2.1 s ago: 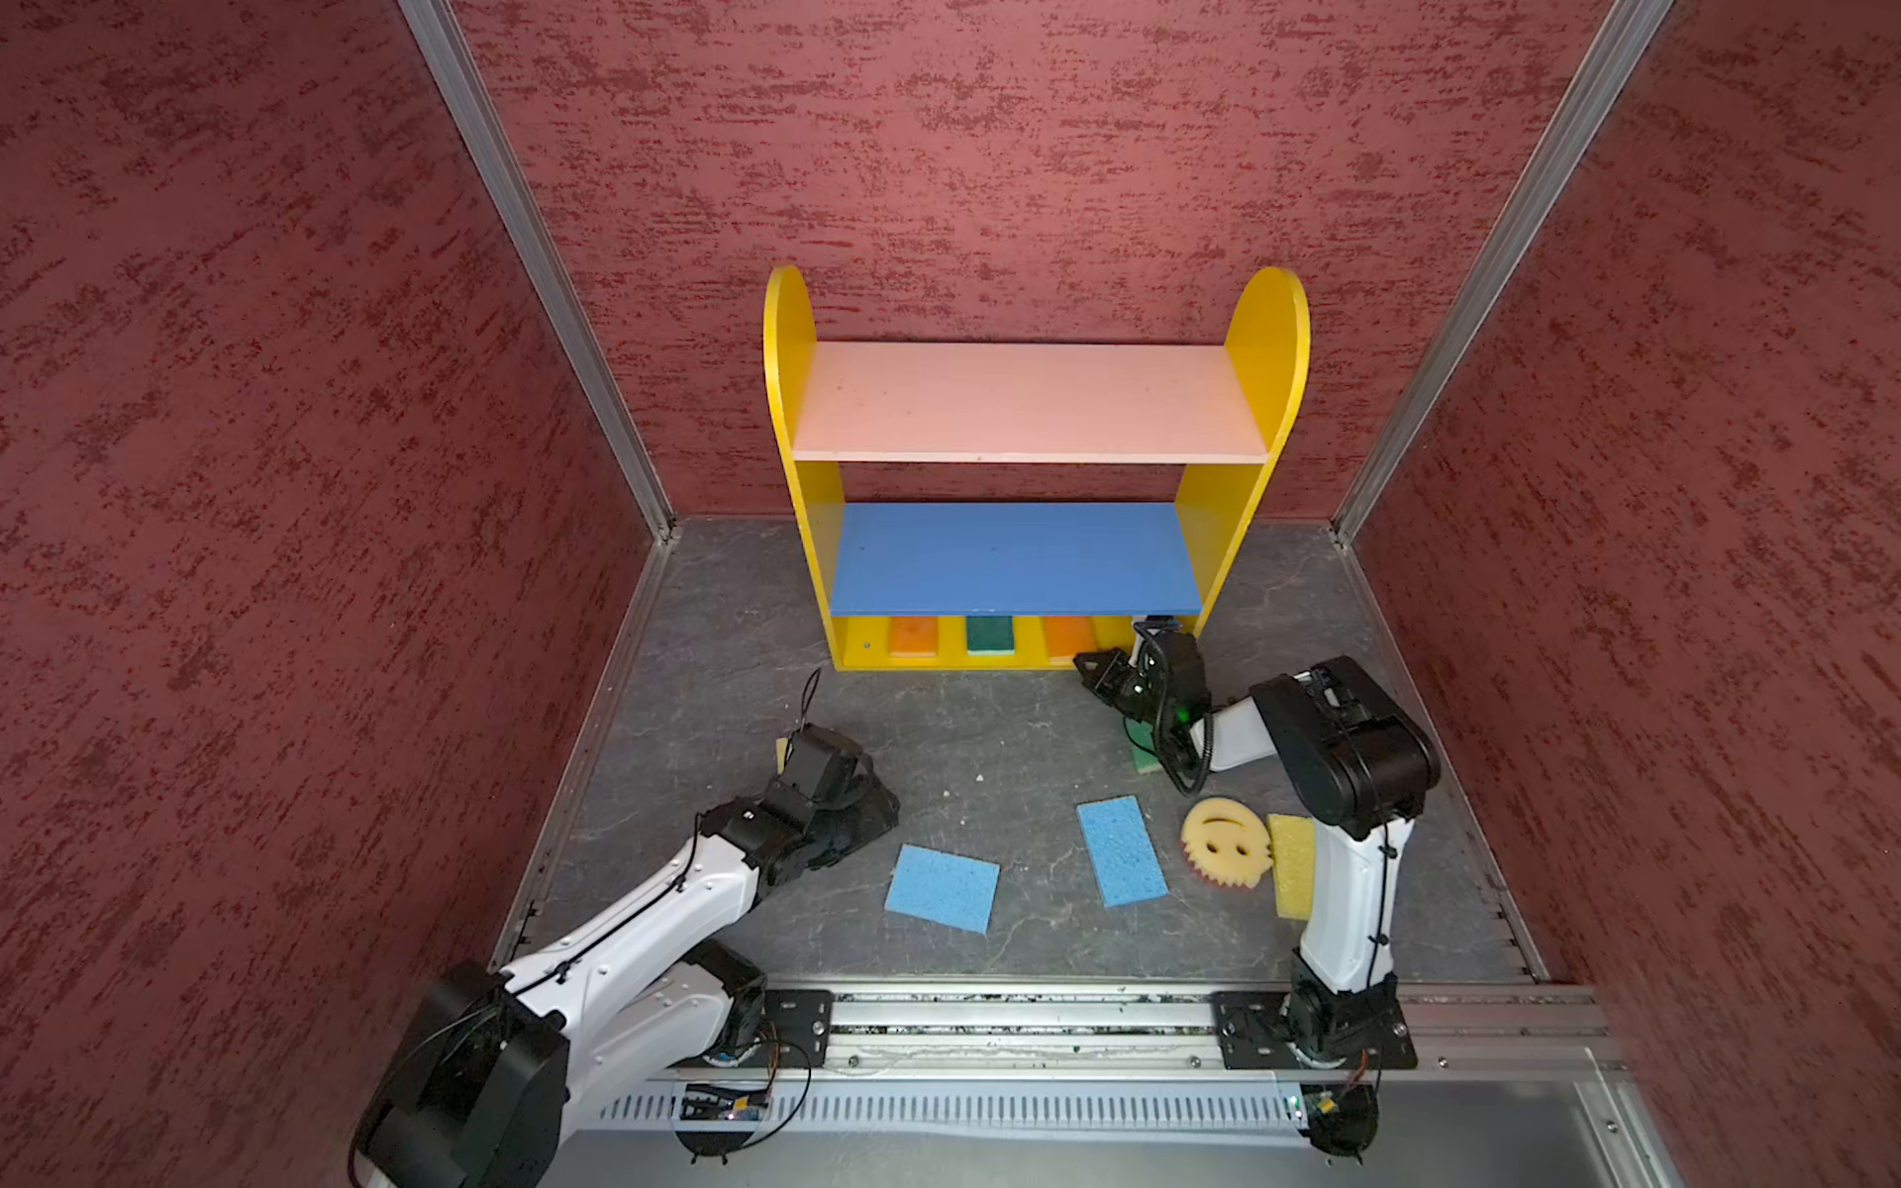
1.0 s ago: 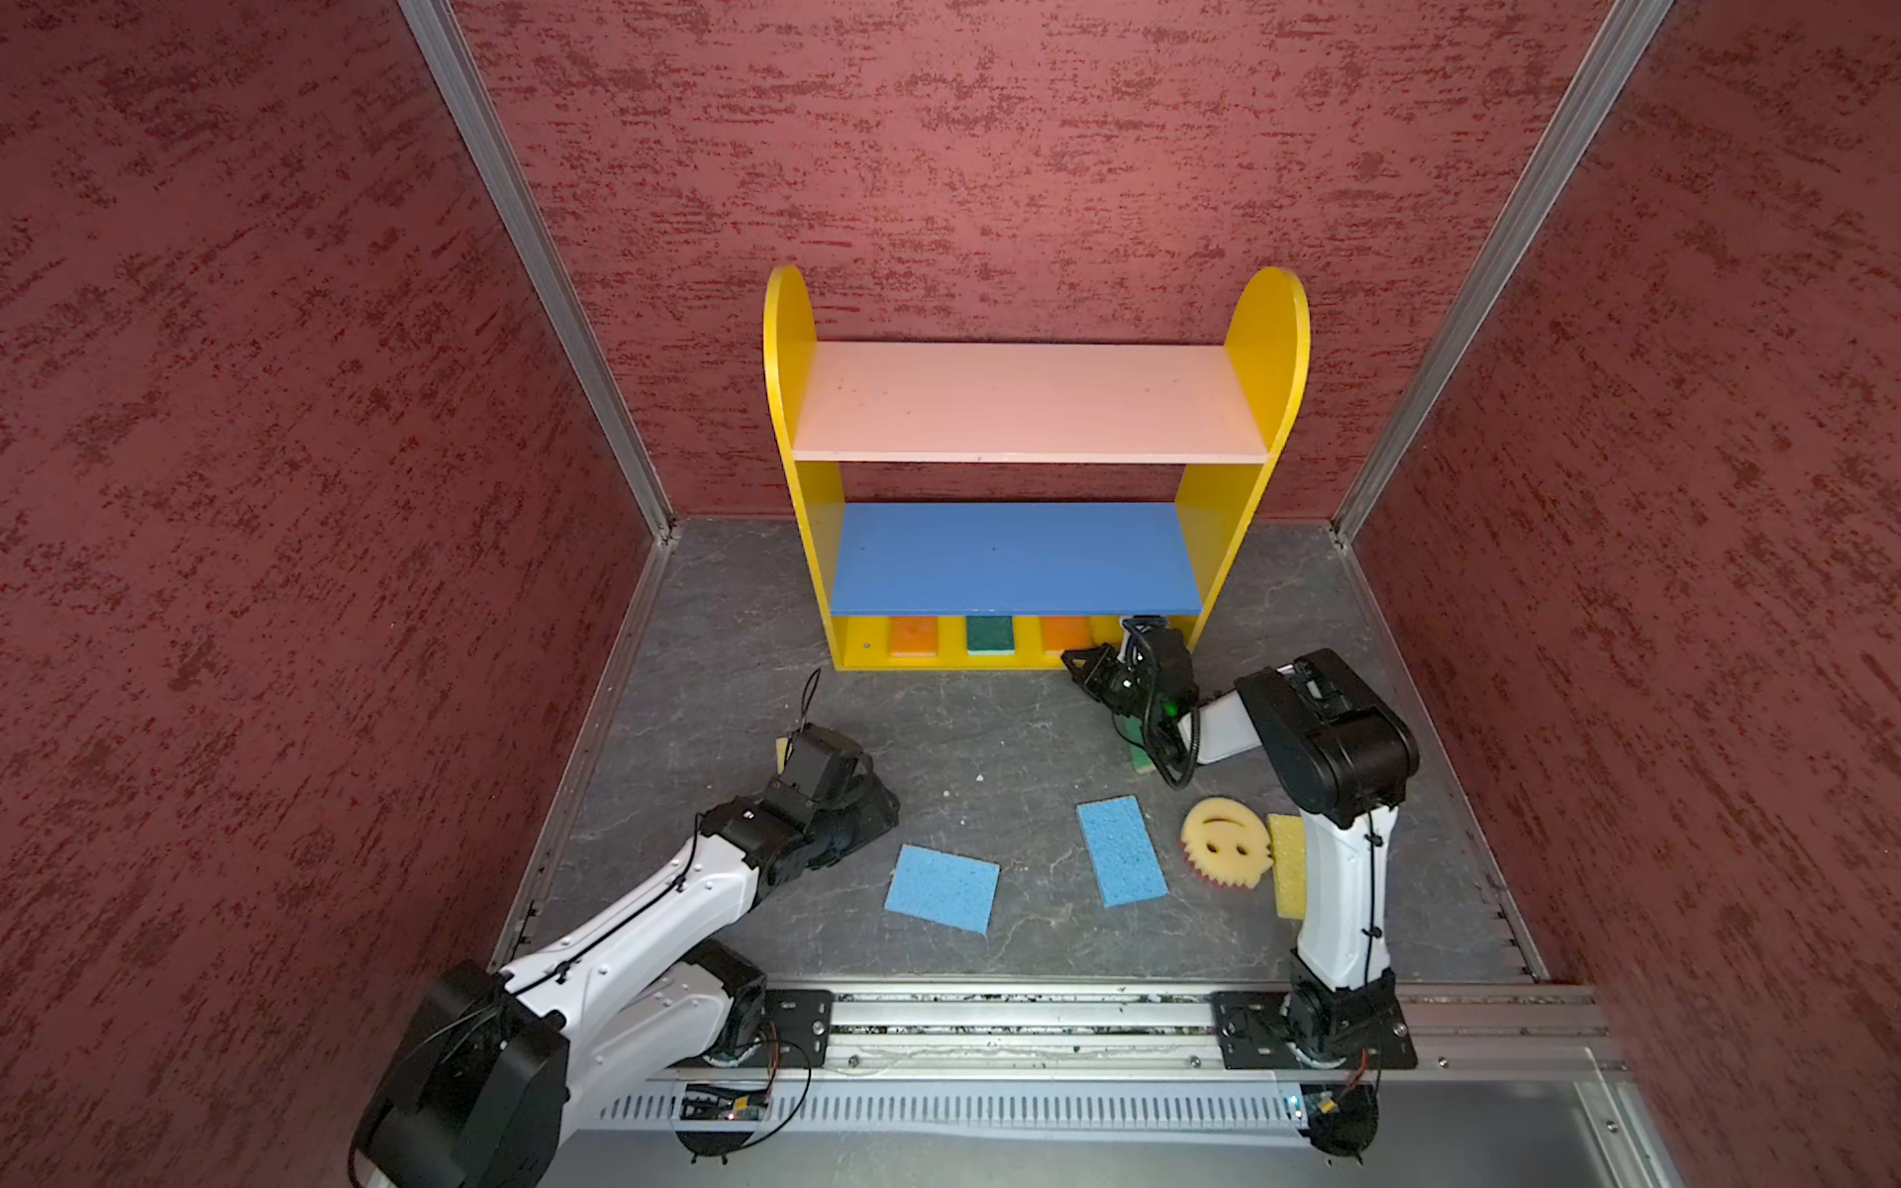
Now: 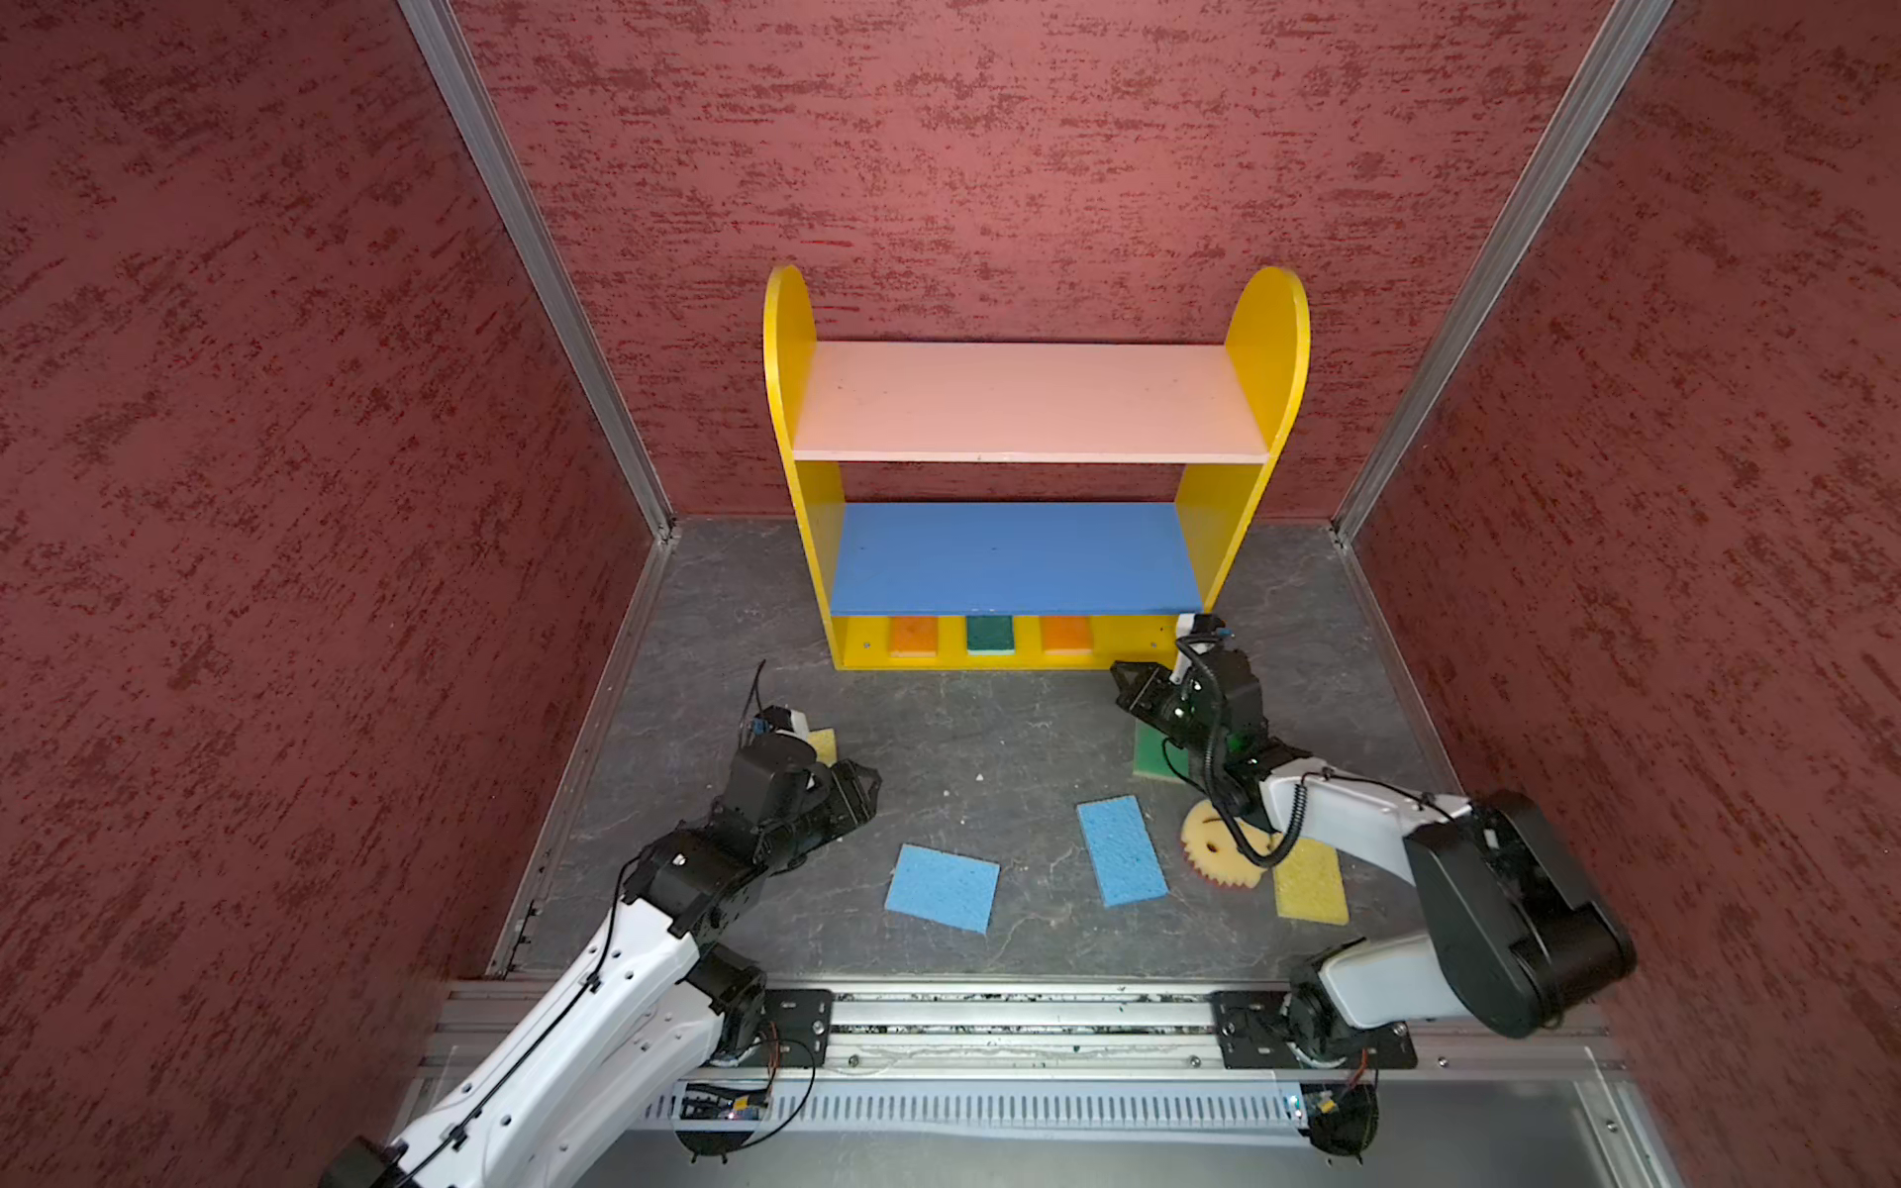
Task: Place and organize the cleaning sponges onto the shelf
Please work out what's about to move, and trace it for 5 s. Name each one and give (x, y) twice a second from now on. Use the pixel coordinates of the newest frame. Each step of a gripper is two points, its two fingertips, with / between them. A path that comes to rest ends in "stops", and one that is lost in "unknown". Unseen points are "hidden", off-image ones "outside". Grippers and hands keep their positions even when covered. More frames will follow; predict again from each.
green rectangular sponge: (1161, 740) (1161, 740) (1161, 740) (1152, 730) (1133, 699) (1024, 621) (954, 583) (900, 558) stops
robot's left gripper: (838, 797)/(878, 777) (791, 813)/(854, 778) stops
robot's right gripper: (1114, 666)/(1114, 666) (1172, 717)/(1196, 733) (1168, 747)/(1196, 766) (1162, 753)/(1173, 761) (1160, 732)/(1160, 732) (1050, 649)/(1050, 649) (942, 585)/(942, 585) (926, 576)/(926, 576) (924, 576)/(930, 578) (917, 576)/(937, 583) (917, 586)/(917, 586)

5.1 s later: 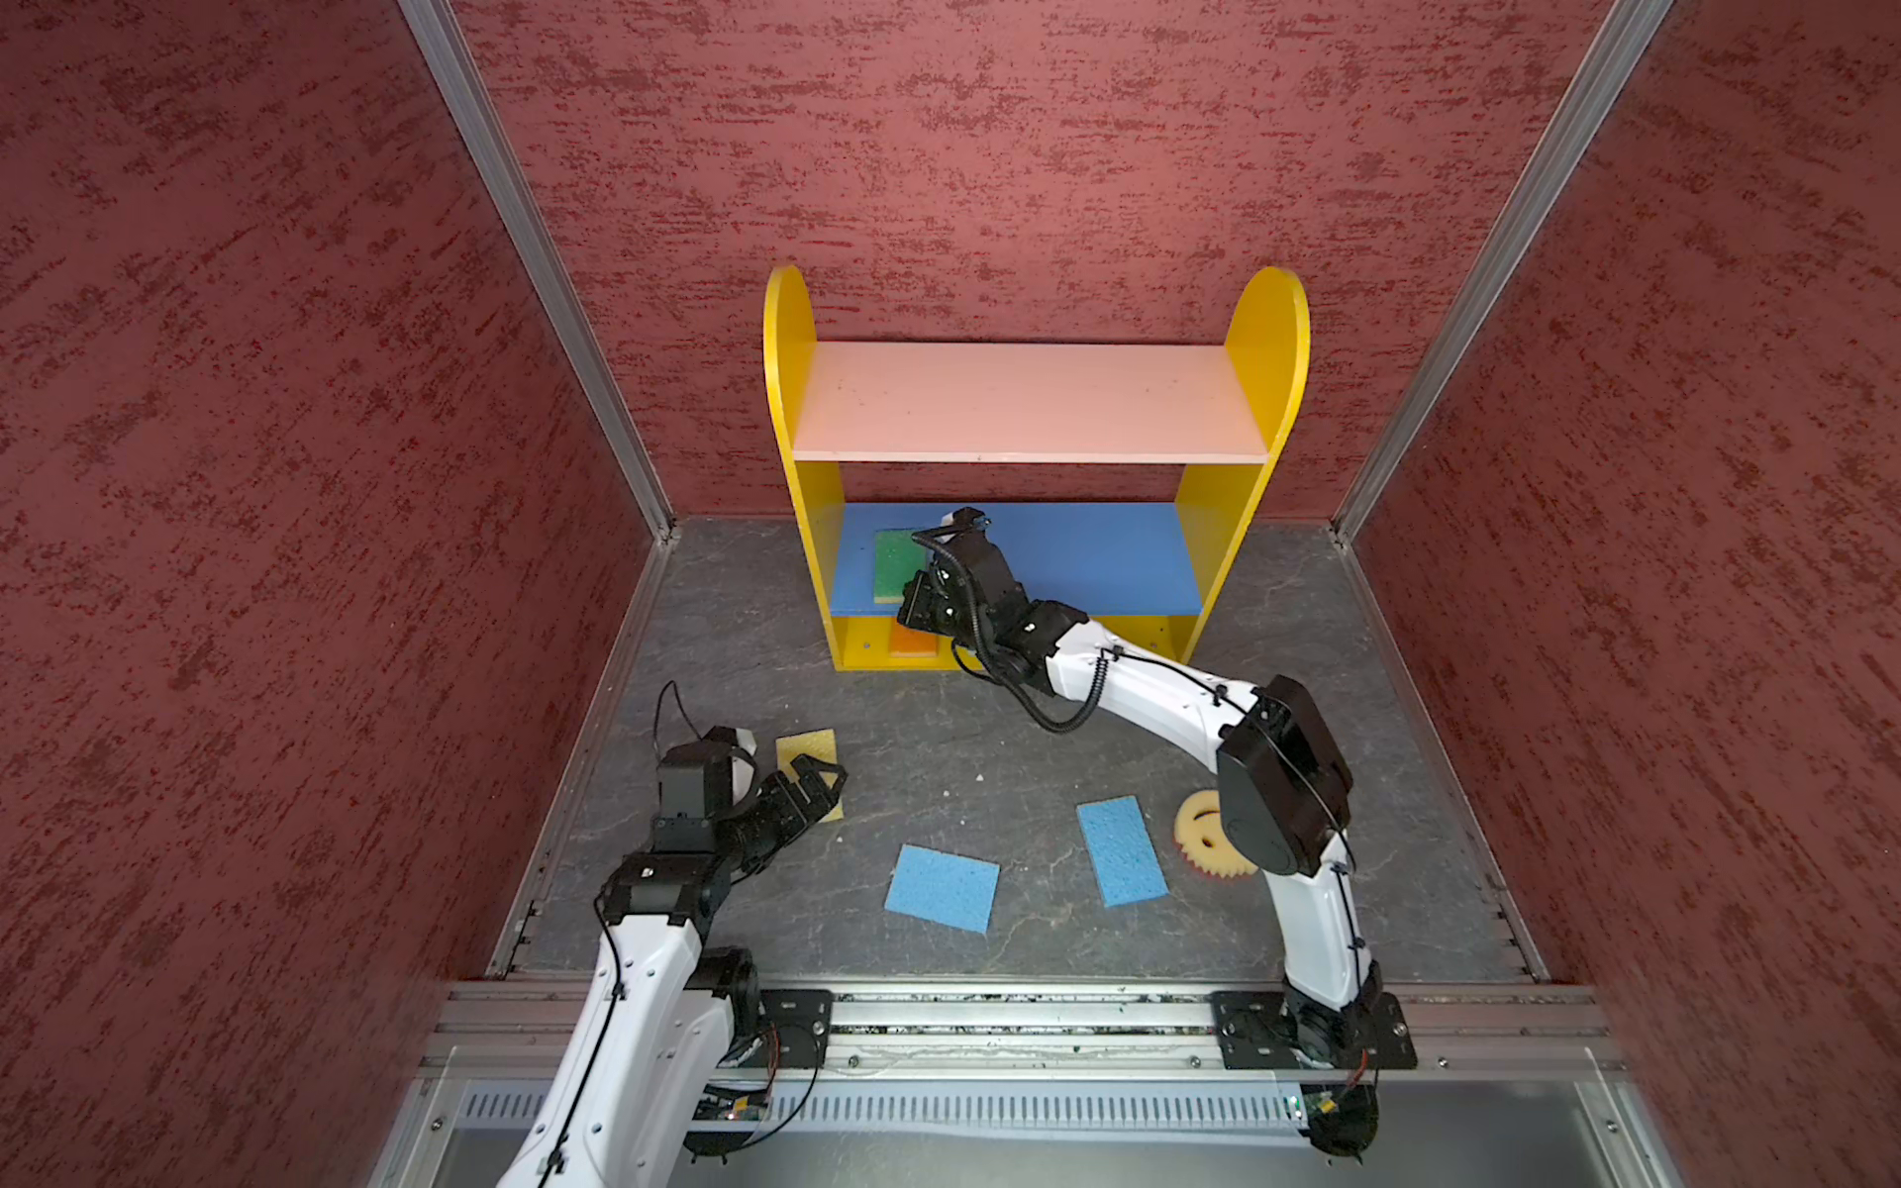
robot's left gripper: (795, 817)/(844, 773) (795, 817)/(844, 773) (795, 817)/(844, 773) (795, 817)/(844, 773) (797, 817)/(845, 773) (781, 797)/(832, 754) (767, 817)/(819, 765) (769, 841)/(815, 788) (781, 832)/(816, 789) (793, 822)/(810, 801) (810, 810)/(811, 809)
robot's right gripper: (909, 586)/(909, 586) (891, 590)/(891, 590) (884, 586)/(884, 586) (884, 587)/(884, 587) (885, 584)/(885, 584) (933, 609)/(933, 609) (999, 684)/(1008, 684) (1016, 718)/(1035, 717) (1012, 729)/(1034, 728) stops

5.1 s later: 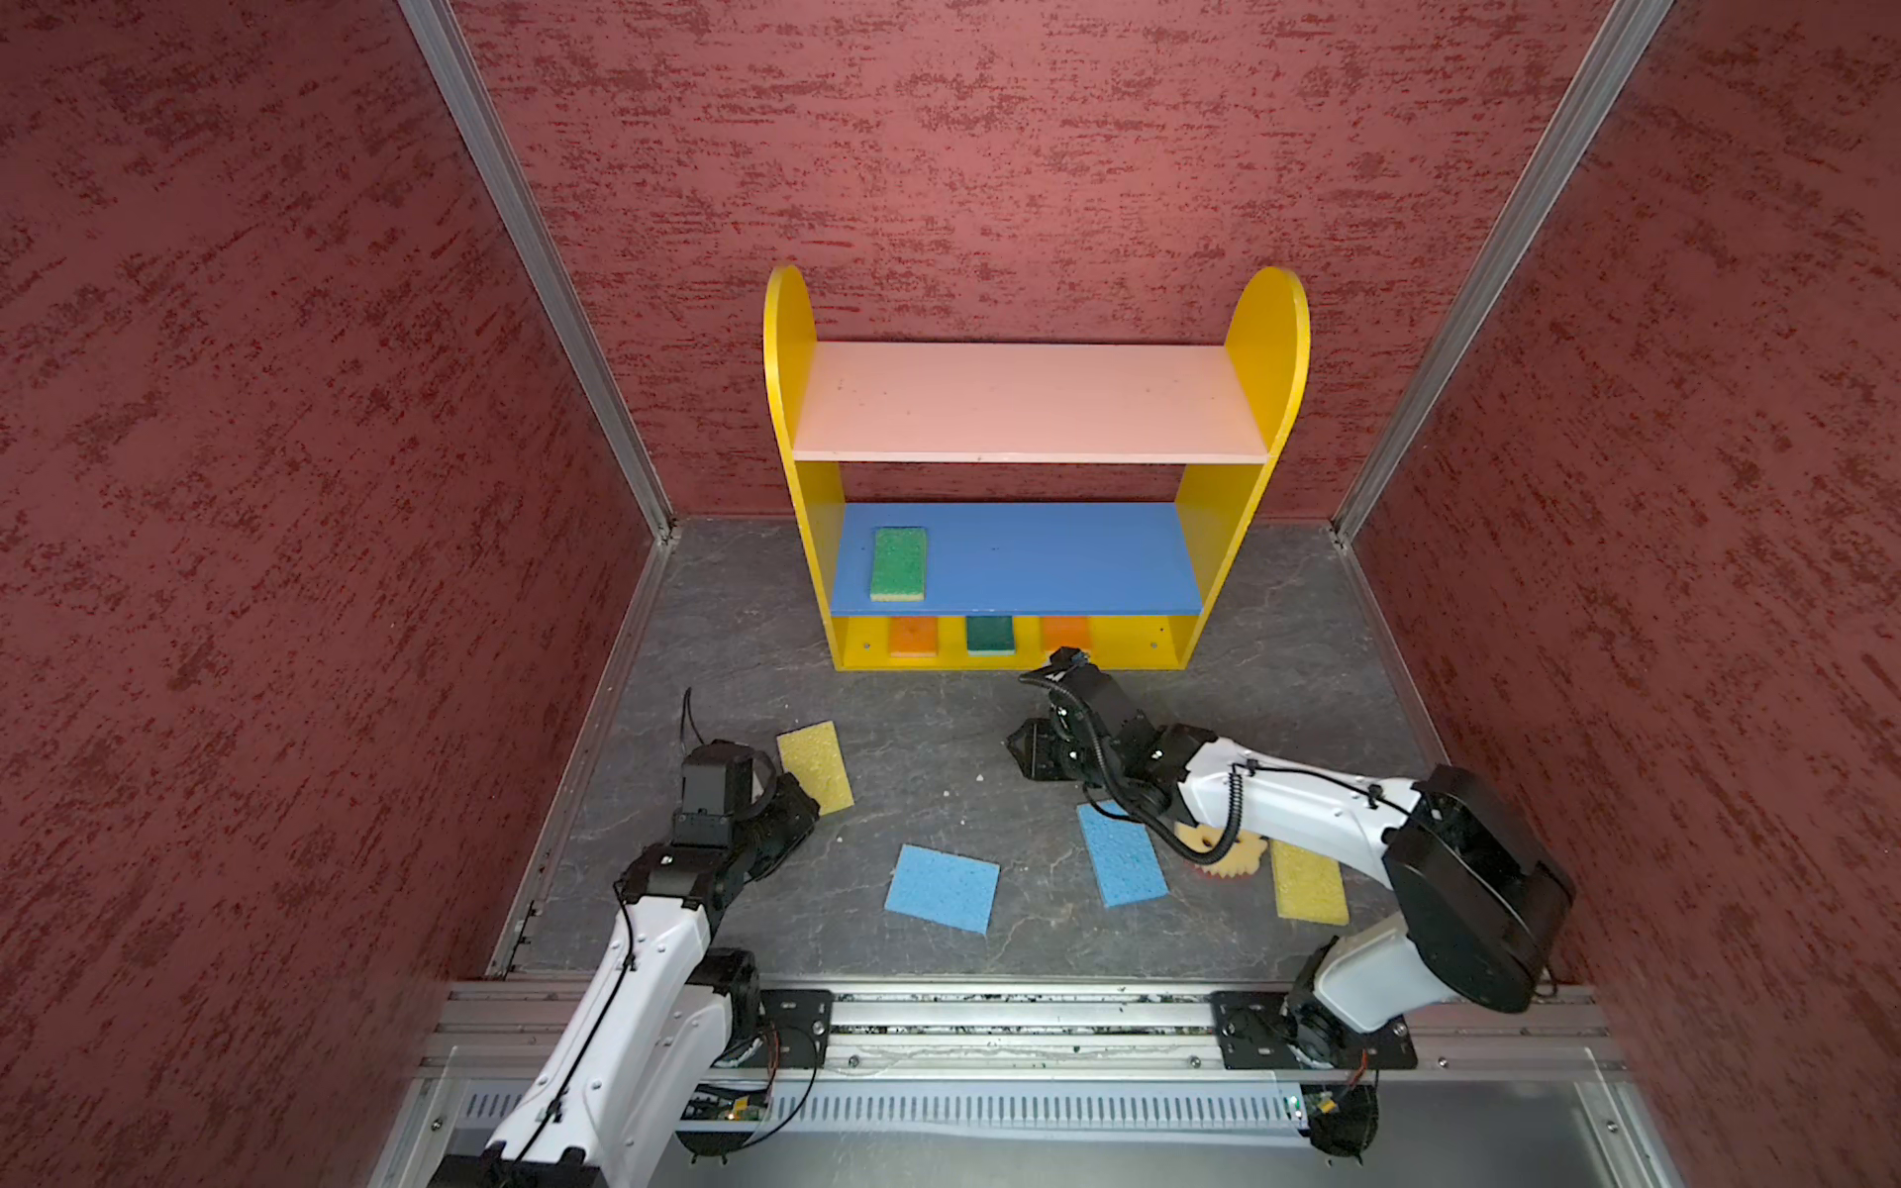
yellow rectangular sponge: (817, 769) (817, 769) (817, 769) (817, 769) (817, 769) (819, 764) (829, 758) (837, 766) (850, 777) (867, 760) (879, 714)
robot's left gripper: (816, 806)/(817, 804) (818, 796)/(851, 767) (777, 815)/(825, 770) (777, 824)/(823, 780) (788, 825)/(821, 793) (801, 809)/(829, 780) (827, 805)/(854, 780) (833, 810)/(854, 790) (831, 820)/(860, 793) (805, 797)/(852, 753) (820, 776)/(857, 732)
robot's right gripper: (1010, 742)/(1033, 742) (970, 747)/(995, 752) (967, 747)/(993, 749) (957, 759)/(986, 757) (909, 766)/(936, 764) (864, 755)/(891, 754) (836, 760)/(859, 760) (854, 770)/(864, 771) (869, 792)/(869, 792) (898, 757)/(898, 757) (910, 722)/(910, 722)

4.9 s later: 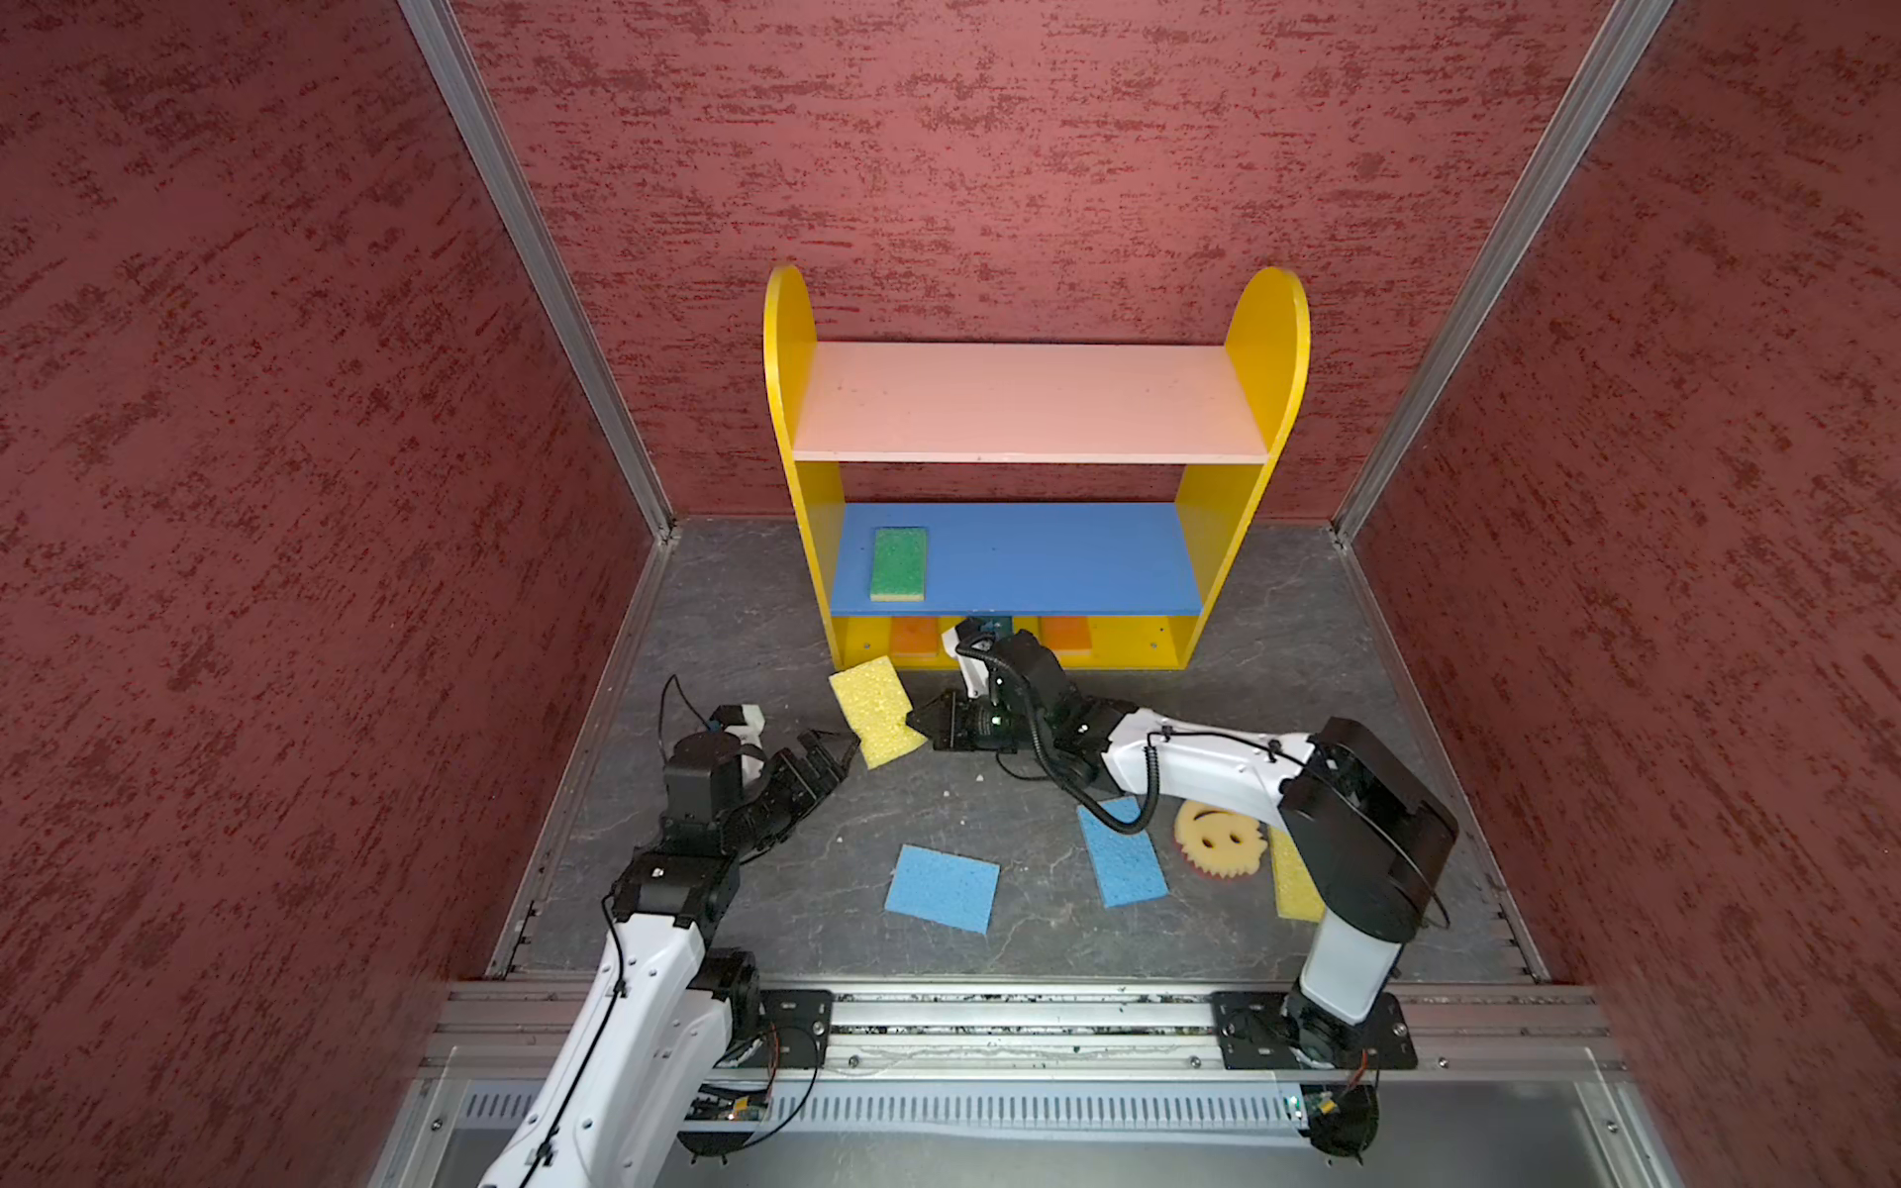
yellow rectangular sponge: (876, 710) (891, 731) (888, 713) (885, 719) (882, 715) (878, 712) (881, 703) (922, 670) (952, 636) (974, 602) (981, 578)
robot's left gripper: (816, 781)/(856, 739) (833, 754)/(861, 710) (862, 710)/(870, 698) (862, 720)/(882, 694) (874, 707)/(877, 703) (872, 704)/(875, 701) (869, 702)/(872, 699) (849, 720)/(884, 683) (815, 732)/(852, 690) stops
robot's right gripper: (908, 719)/(908, 719) (919, 739)/(919, 739) (911, 732)/(911, 732) (914, 729)/(914, 729) (908, 726)/(909, 726) (903, 732)/(919, 736) (892, 730)/(897, 733) (913, 719)/(913, 719) (989, 646)/(989, 646) (1001, 603)/(1001, 603) (995, 588)/(995, 588)

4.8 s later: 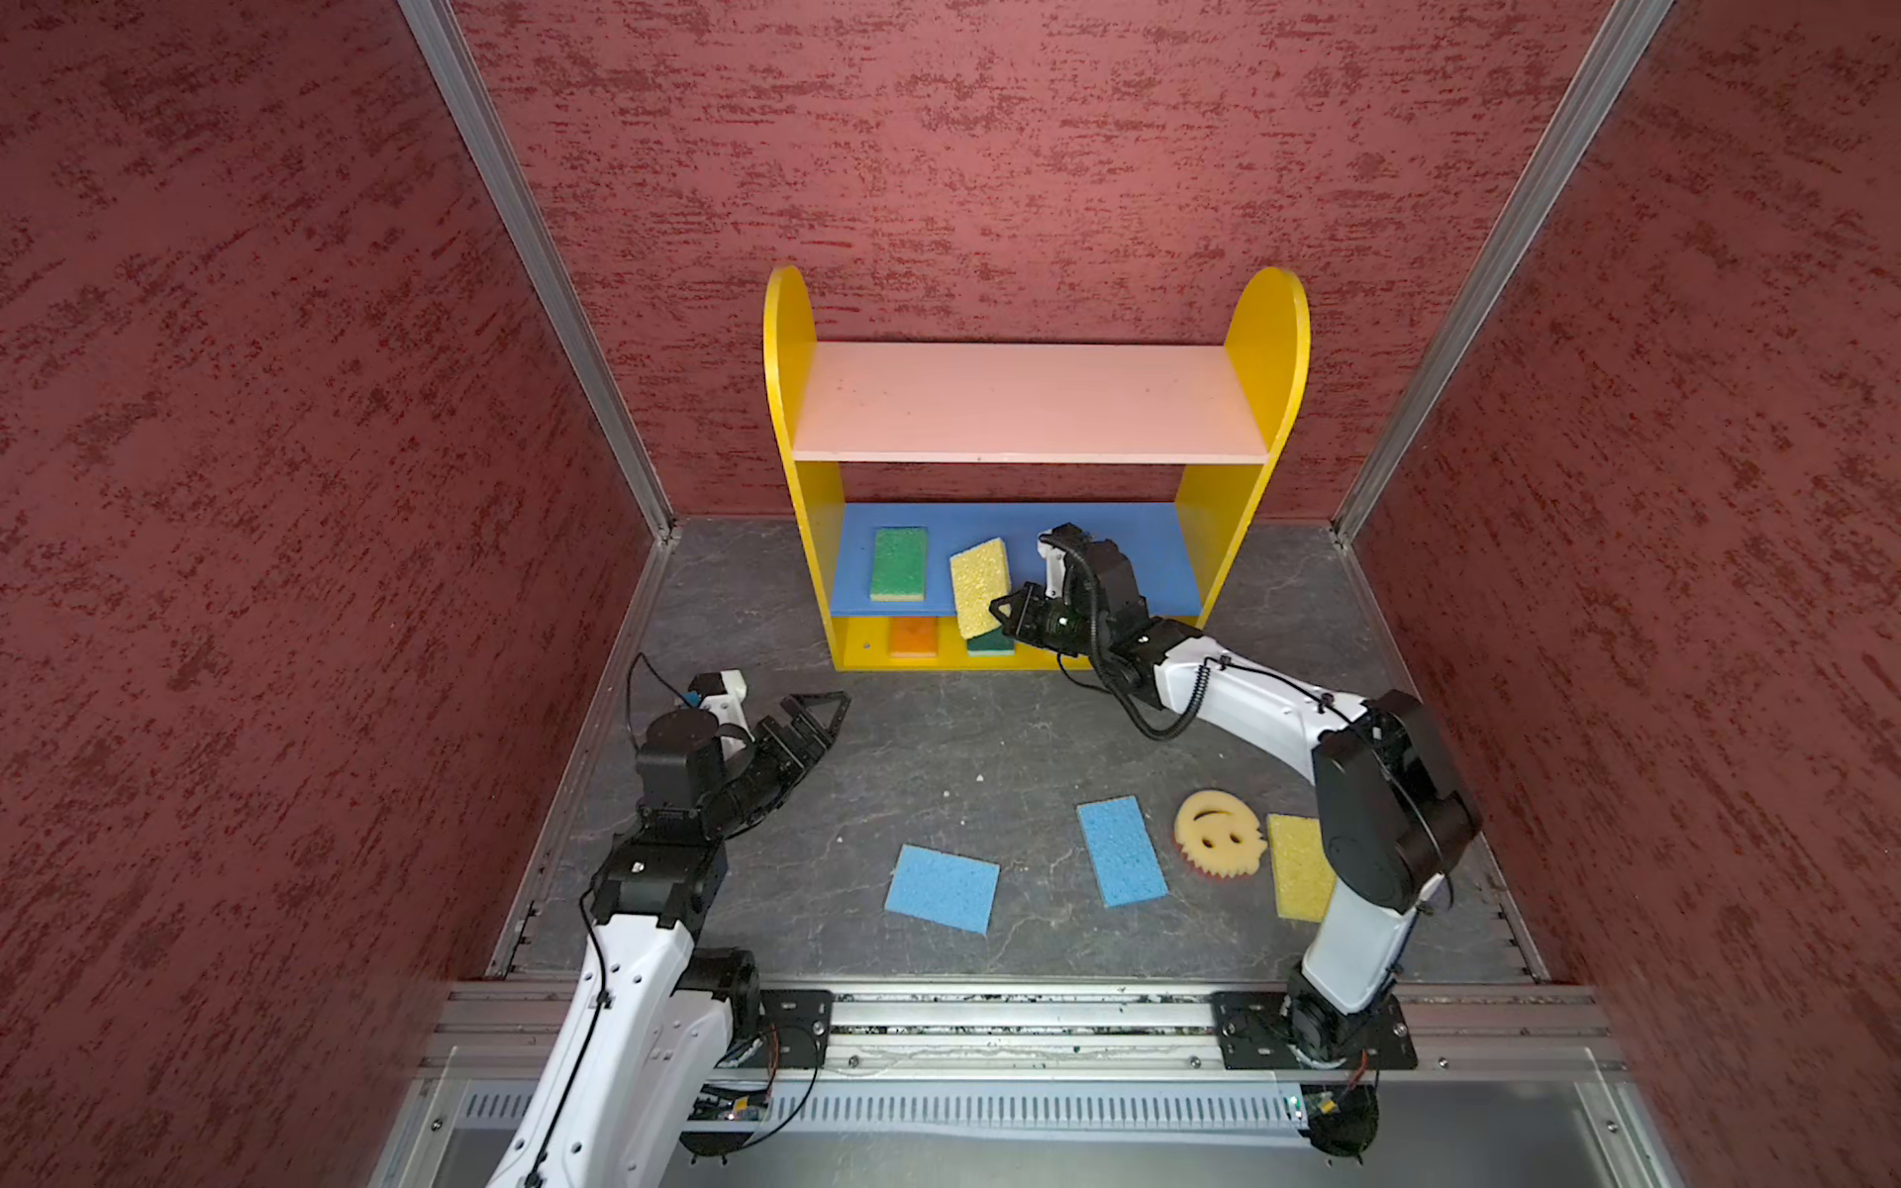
robot's left gripper: (810, 742)/(845, 698) (805, 744)/(839, 700) (804, 745)/(837, 700) (804, 746)/(837, 701) (804, 748)/(836, 703) (804, 748)/(836, 704) (803, 754)/(836, 710) (803, 755)/(836, 710) (802, 757)/(835, 711) (800, 761)/(834, 717) (877, 783)/(928, 759)
robot's right gripper: (996, 602)/(996, 602) (998, 585)/(998, 585) (997, 583)/(997, 583) (991, 576)/(1003, 580) (995, 572)/(1017, 581) (992, 578)/(1020, 587) (1001, 585)/(1024, 591) (995, 581)/(1009, 584) (989, 577)/(1014, 583) (1023, 594)/(1055, 602) (1106, 659)/(1139, 667)

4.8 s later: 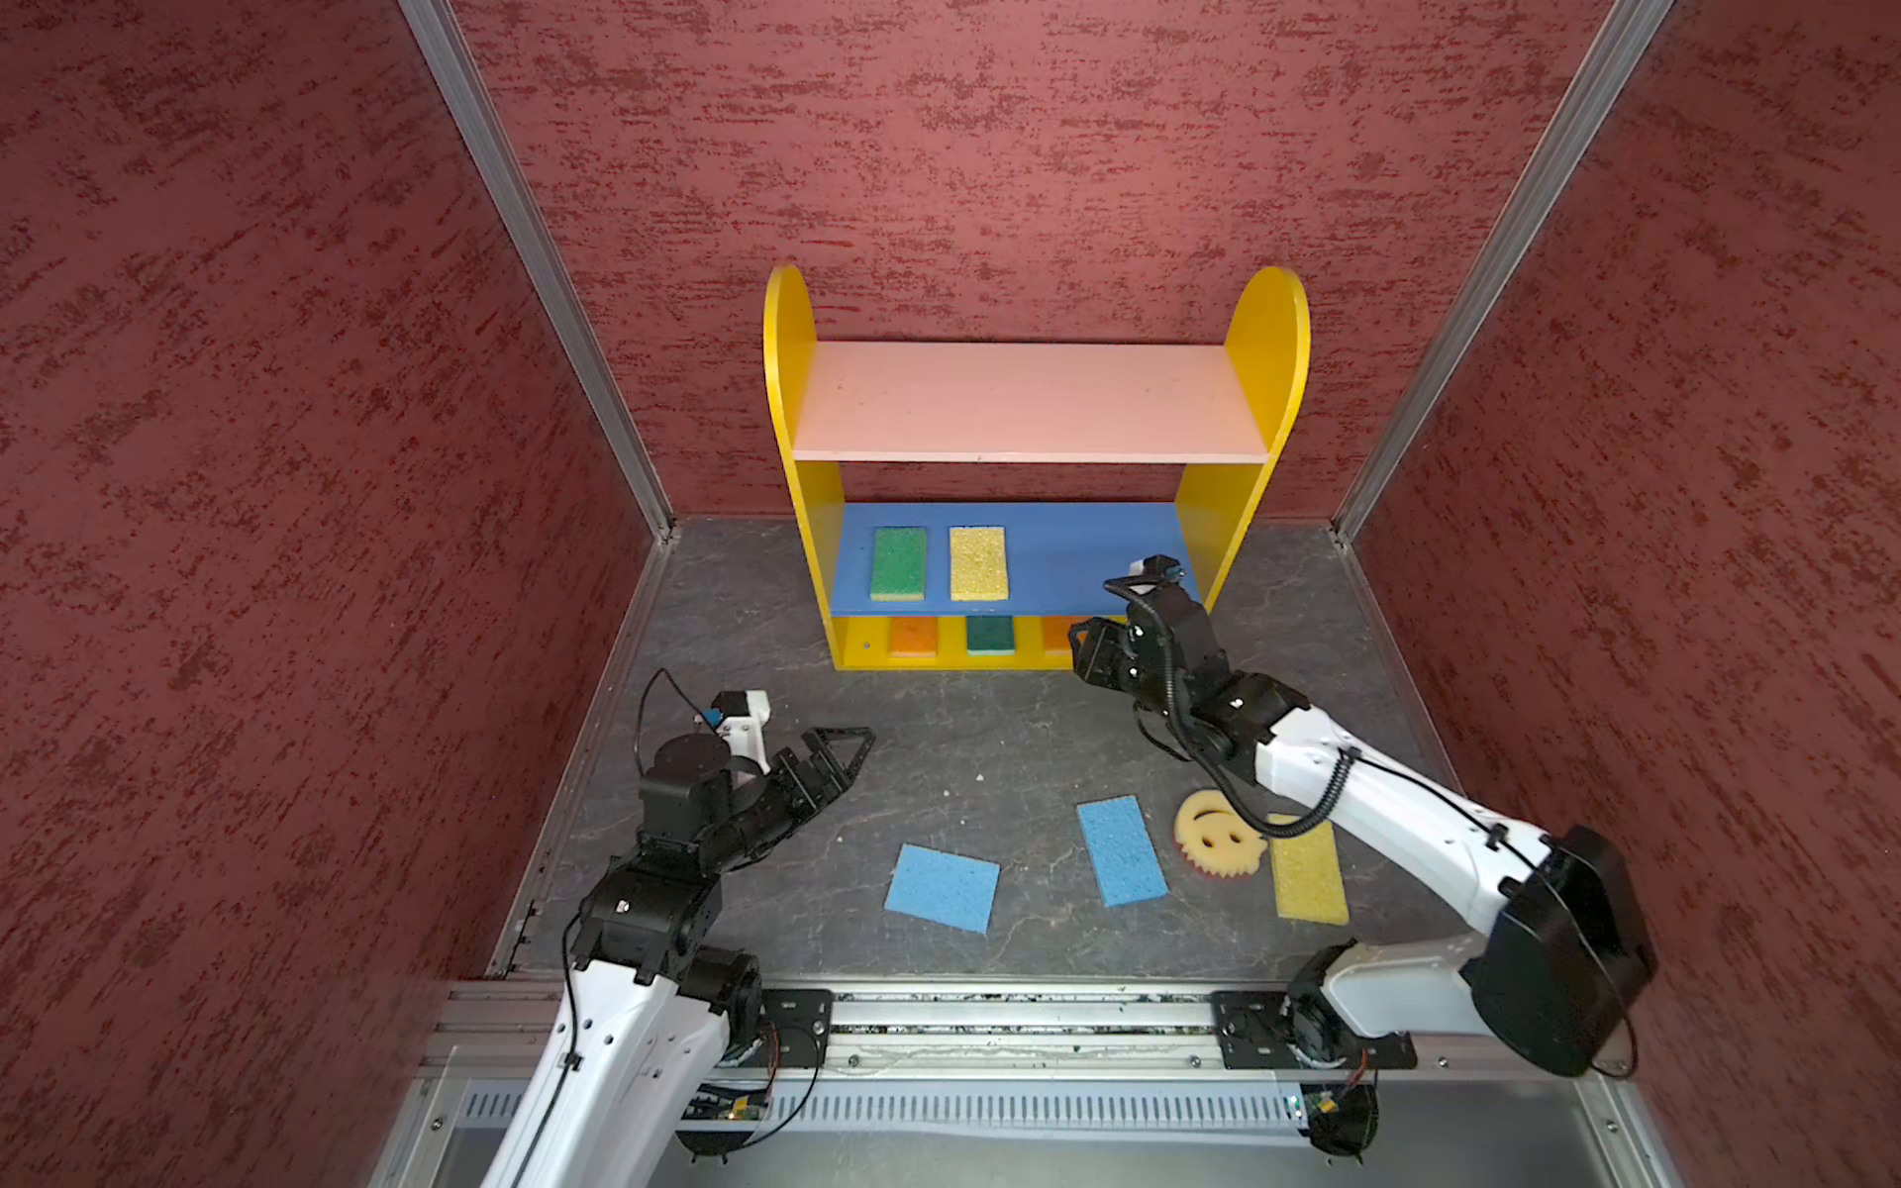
round smiley sponge: (1218, 832) (1218, 832) (1218, 832) (1218, 832) (1219, 825) (1156, 774) (1051, 722) (1007, 728) stops
yellow rectangular sponge: (1307, 870) (1307, 870) (1307, 870) (1307, 870) (1313, 870) (1313, 870) (1313, 870) (1313, 870) (1313, 870) (1287, 845) (1201, 798)
robot's left gripper: (830, 772)/(872, 736) (938, 789)/(1000, 776) (1001, 777)/(1066, 772) (1058, 808)/(1116, 808) (1074, 819)/(1125, 824) (1051, 812)/(1099, 814) (1026, 798)/(1072, 796) (1007, 789)/(1052, 781) (1007, 789)/(1050, 781) (999, 782)/(1041, 773) (967, 772)/(1010, 759)
robot's right gripper: (1074, 630)/(1104, 639) (1151, 712)/(1188, 722) (1165, 758)/(1203, 772) (1191, 783)/(1241, 813) (1238, 817)/(1282, 864) (1183, 775)/(1201, 794) (1038, 723)/(1064, 738) (1081, 719)/(1117, 741) (1264, 808)/(1307, 851) (1264, 847)/(1291, 872) (1135, 774)/(1158, 788)

